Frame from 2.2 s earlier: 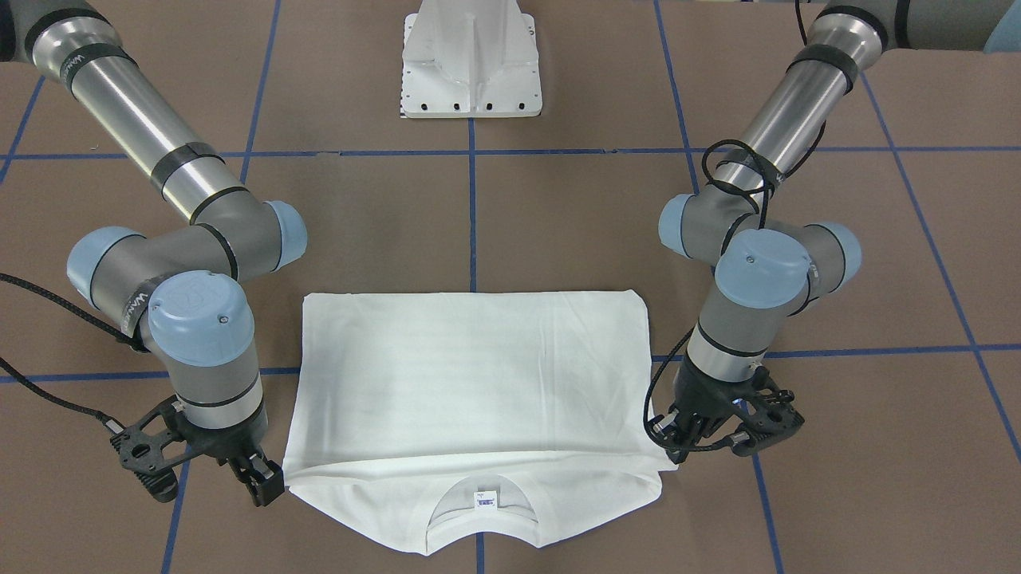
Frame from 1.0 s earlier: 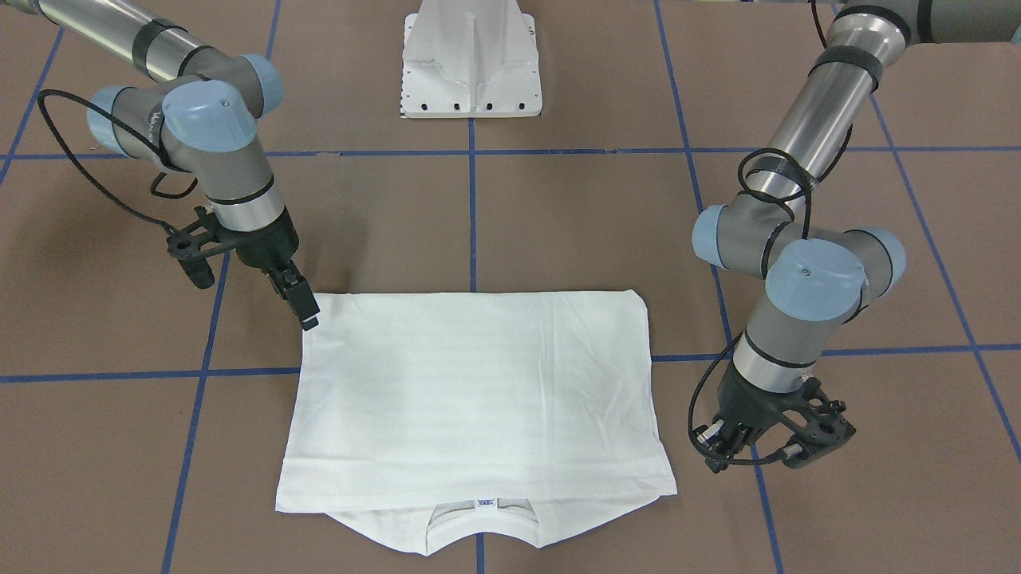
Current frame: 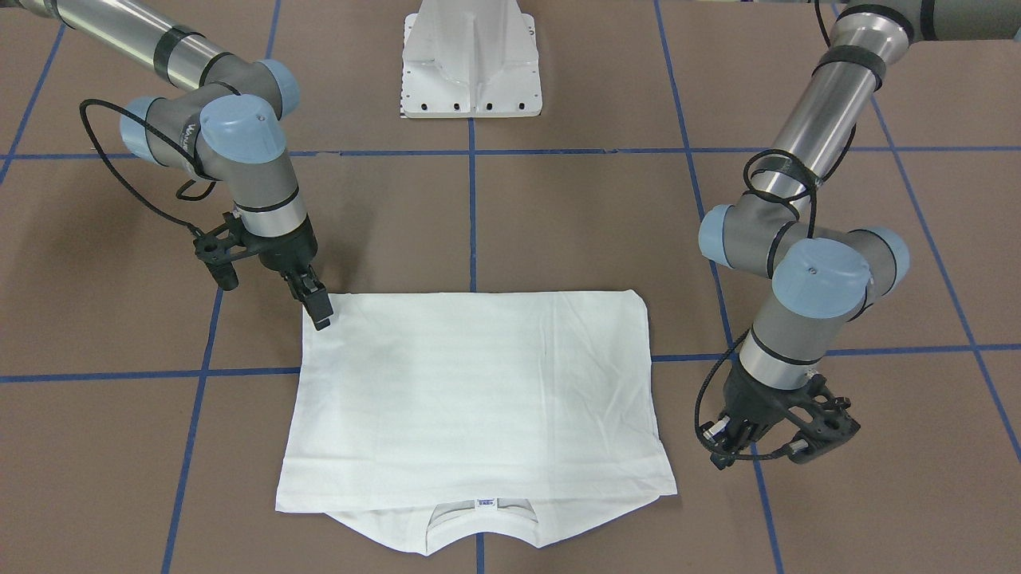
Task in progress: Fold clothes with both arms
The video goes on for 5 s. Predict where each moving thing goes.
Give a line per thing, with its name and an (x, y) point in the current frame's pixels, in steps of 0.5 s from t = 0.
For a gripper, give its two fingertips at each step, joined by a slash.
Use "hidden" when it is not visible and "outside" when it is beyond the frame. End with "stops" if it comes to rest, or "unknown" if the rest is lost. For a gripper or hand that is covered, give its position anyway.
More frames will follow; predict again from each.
white T-shirt: (475, 413) (475, 413) (457, 392) (438, 369) (418, 340) (402, 287) (386, 234) (381, 218) (381, 218) (381, 218) (391, 221)
robot's left gripper: (724, 463)/(718, 466) (725, 463)/(718, 466) (724, 463)/(717, 466) (716, 451)/(707, 454) (675, 385)/(665, 388) (611, 309)/(596, 313) (573, 250)/(552, 255) (560, 229)/(538, 235) (555, 231)/(536, 236) (547, 240)/(547, 241) (554, 253)/(553, 254)
robot's right gripper: (323, 326)/(301, 296) (321, 324)/(307, 304) (318, 303)/(317, 302) (291, 239)/(290, 238) (320, 132)/(319, 131) (348, 64)/(347, 63) (352, 51)/(351, 50) stops

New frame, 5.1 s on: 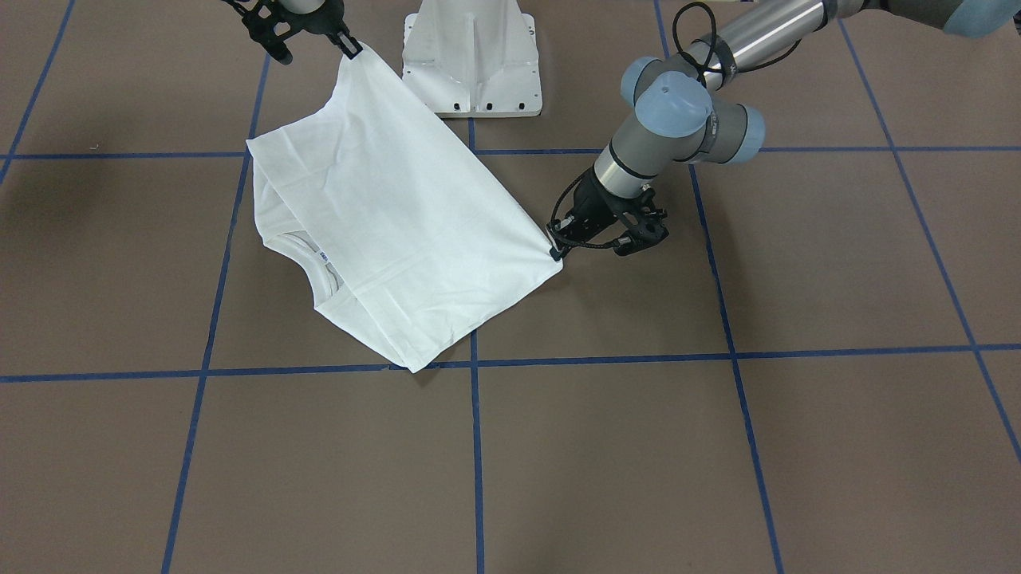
white T-shirt: (392, 222) (413, 253) (433, 285) (451, 312) (461, 325) stops
robot's left gripper: (555, 258)/(554, 258) (556, 307)/(555, 308) (573, 390)/(572, 390) (587, 436)/(586, 436) (605, 449)/(594, 455) (614, 431)/(602, 436) (620, 401)/(608, 405) stops
robot's right gripper: (352, 51)/(351, 50) (360, 68)/(347, 51) (359, 102)/(334, 64) (376, 148)/(355, 110) (390, 168)/(369, 135) (398, 181)/(382, 150) (403, 191)/(389, 160) (399, 198)/(385, 166) (396, 200)/(383, 170) (395, 199)/(385, 177) (393, 189)/(392, 187)

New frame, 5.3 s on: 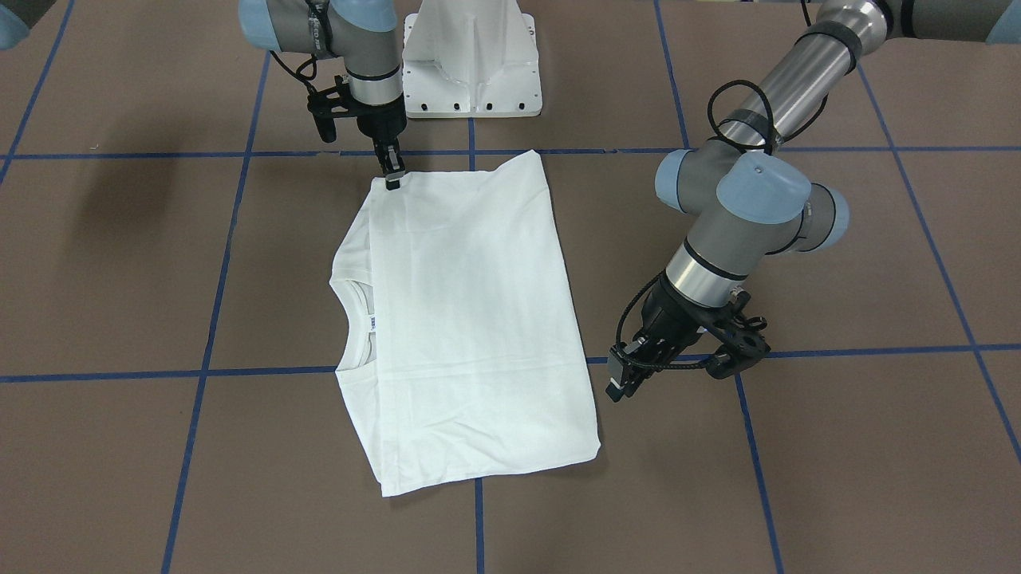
white T-shirt: (461, 325) (460, 323) (458, 321) (458, 320) (458, 320) (458, 320) (458, 320) (458, 320) (458, 320) (456, 306) (455, 293)
robot's left gripper: (623, 394)/(611, 399) (624, 377)/(613, 381) (605, 287)/(594, 290) (569, 195)/(557, 199) (548, 170)/(534, 175) (536, 160)/(522, 166) (541, 159)/(526, 165) (543, 159)/(529, 166) (539, 161)/(532, 164) (536, 159)/(535, 160) (532, 136)/(532, 136)
robot's right gripper: (394, 188)/(393, 186) (391, 181)/(390, 179) (390, 176)/(389, 174) (390, 175)/(389, 173) (390, 175)/(390, 173) (391, 175)/(390, 173) (391, 174)/(390, 172) (391, 173)/(390, 171) (391, 173)/(390, 171) (390, 172)/(390, 169) (388, 151)/(387, 149)

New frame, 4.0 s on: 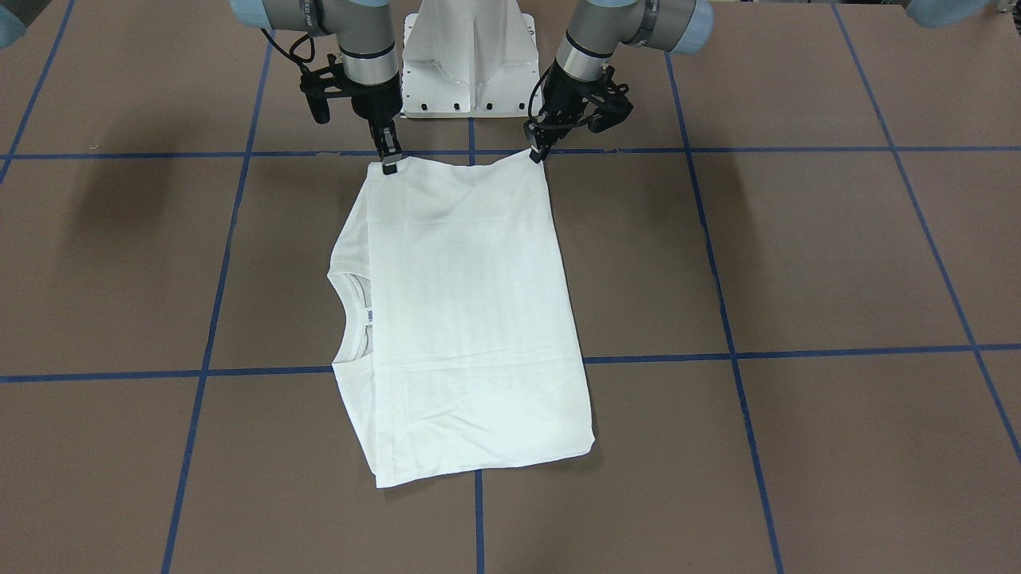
white T-shirt: (458, 320) (457, 307) (455, 293) (450, 272) (445, 269) (446, 299) (448, 318) (450, 327) (451, 337) stops
robot's left gripper: (539, 161)/(531, 164) (536, 160)/(535, 160) (532, 138)/(532, 138) (529, 102)/(529, 103) (525, 118)/(525, 118) (535, 201)/(534, 201) (557, 279)/(557, 279) (564, 325)/(563, 326) (571, 345)/(570, 345) (614, 403)/(595, 413) (659, 417)/(637, 425)
robot's right gripper: (391, 173)/(390, 171) (390, 172)/(390, 170) (389, 153)/(388, 151) (374, 117)/(373, 115) (359, 137)/(358, 135) (357, 200)/(355, 198) (368, 274)/(367, 271) (386, 346)/(384, 343) (388, 379)/(387, 376) (371, 422)/(348, 381) (288, 454)/(255, 405)

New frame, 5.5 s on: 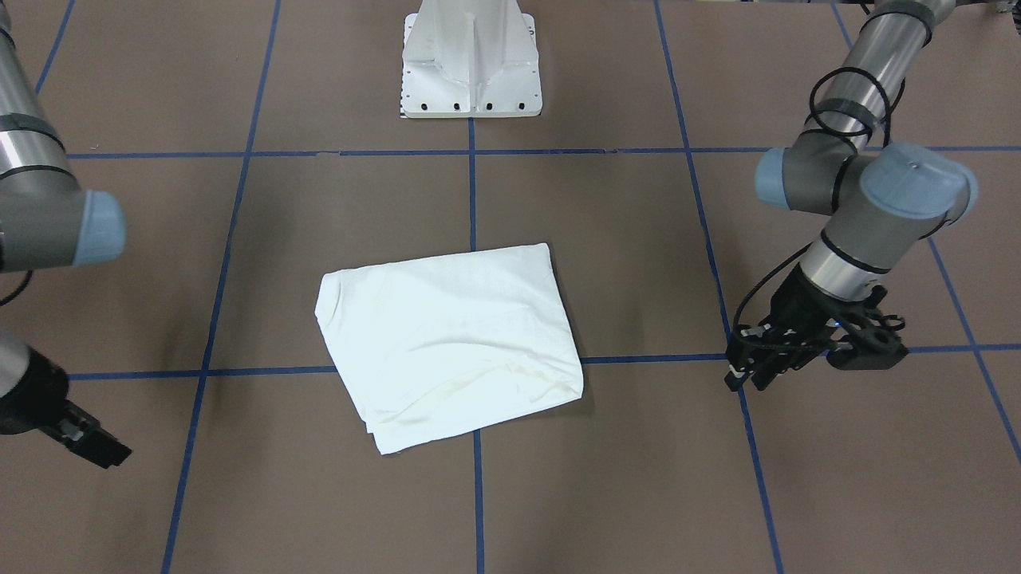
robot's left gripper: (751, 389)/(725, 390) (931, 358)/(899, 350) outside outside outside outside outside outside outside stops
robot's right gripper: (137, 456)/(90, 418) outside outside outside outside outside outside outside stops

